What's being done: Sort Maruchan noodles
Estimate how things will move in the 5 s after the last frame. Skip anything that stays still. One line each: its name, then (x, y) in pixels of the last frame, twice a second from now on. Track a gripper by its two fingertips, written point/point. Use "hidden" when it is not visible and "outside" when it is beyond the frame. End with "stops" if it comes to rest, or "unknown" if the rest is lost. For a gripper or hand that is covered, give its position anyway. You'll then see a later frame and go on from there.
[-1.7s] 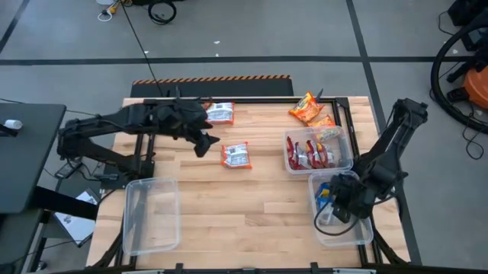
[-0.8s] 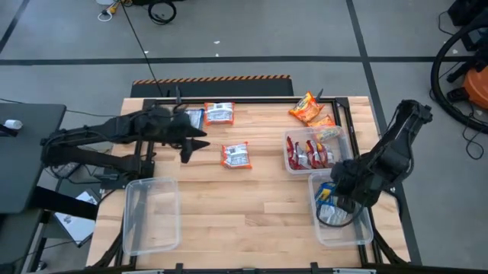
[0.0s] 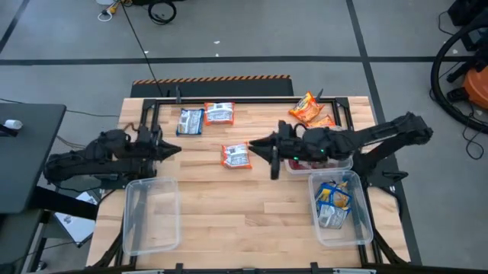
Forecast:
robot's right gripper: (248, 148)/(250, 144) (240, 137)/(242, 134) (244, 126)/(246, 123) (244, 125)/(246, 123) (243, 127)/(245, 125) (241, 147)/(242, 143) (242, 151)/(244, 147) (228, 167)/(229, 162) (212, 174)/(213, 169) (199, 189)/(200, 184) (203, 176)/(206, 167)

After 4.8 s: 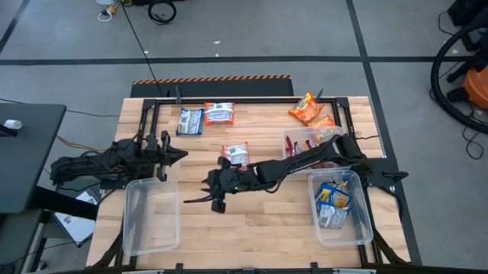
blue snack bag: (190, 122) (190, 122) (190, 122) (190, 122) (190, 122) (191, 122) (191, 122) (192, 126) (194, 126) (198, 126) (215, 134)
clear plastic bin of red snack bags: (316, 150) (316, 150) (316, 150) (311, 149) (305, 148) stops
robot's right gripper: (200, 188)/(202, 181) (202, 160)/(206, 149) (197, 119)/(202, 110) (190, 133)/(194, 125) (186, 137)/(190, 129) (192, 137)/(196, 129) (199, 135)/(204, 129) (200, 135)/(201, 134) (200, 125)/(201, 125) (205, 118)/(205, 118) (221, 129)/(221, 129)

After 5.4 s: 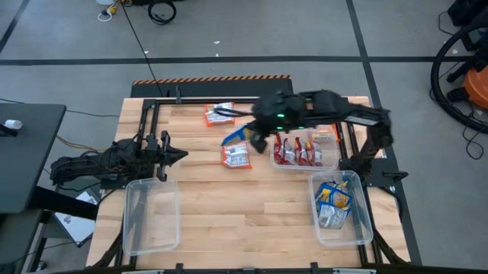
blue snack bag: (237, 135) (295, 160) (332, 208) (336, 230) (341, 231) (339, 230) (339, 230) hidden hidden (335, 227) (330, 219)
robot's right gripper: (246, 128)/(247, 127) (306, 148)/(306, 147) (347, 204)/(347, 204) (350, 230)/(350, 230) (358, 231)/(359, 230) (355, 225)/(358, 219) (344, 233)/(342, 223) (330, 238)/(328, 229) (329, 239)/(328, 234) (337, 228)/(337, 228) (340, 226)/(340, 226)

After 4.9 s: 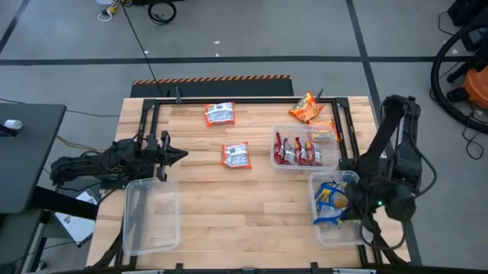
blue snack bag: (330, 218) (332, 223) (337, 233) stops
orange and white snack bag: (236, 155) (236, 155) (236, 155) (236, 155) (236, 155) (236, 155) (236, 155) (236, 155) (236, 158) (234, 170) (232, 182)
robot's right gripper: (341, 219)/(341, 219) (341, 232)/(341, 231) (349, 221)/(347, 214) (319, 201)/(319, 194) (290, 191)/(290, 184) (261, 176)/(261, 169) (233, 163)/(234, 156) (230, 159)/(232, 153) (218, 163)/(219, 156) (227, 166)/(227, 159) (226, 173)/(226, 172)

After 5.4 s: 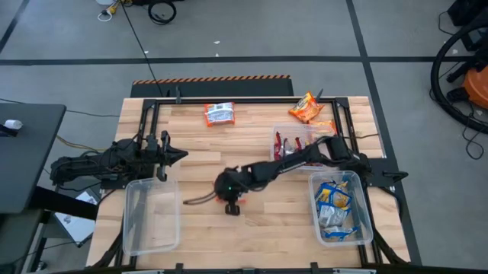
robot's right gripper: (220, 198)/(220, 198) (219, 206)/(219, 202) (232, 192)/(232, 185) (275, 183)/(274, 176) (292, 179)/(291, 173) (290, 186)/(287, 180) (287, 167)/(287, 165) (300, 160)/(299, 159) (309, 160)/(309, 160) stops

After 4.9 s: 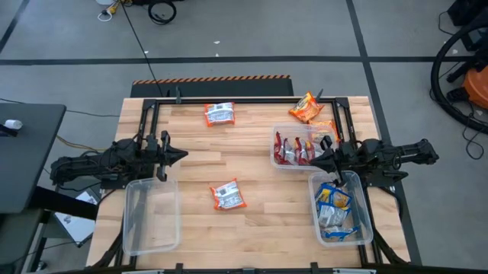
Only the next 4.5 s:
robot's left gripper: (188, 153)/(188, 153) (188, 153)/(188, 153) (188, 153)/(188, 153) (188, 152)/(188, 153) (188, 140)/(188, 140) (200, 142)/(201, 143) (198, 153)/(203, 155) (204, 170)/(211, 172) (210, 189)/(218, 190) (212, 198)/(220, 199)

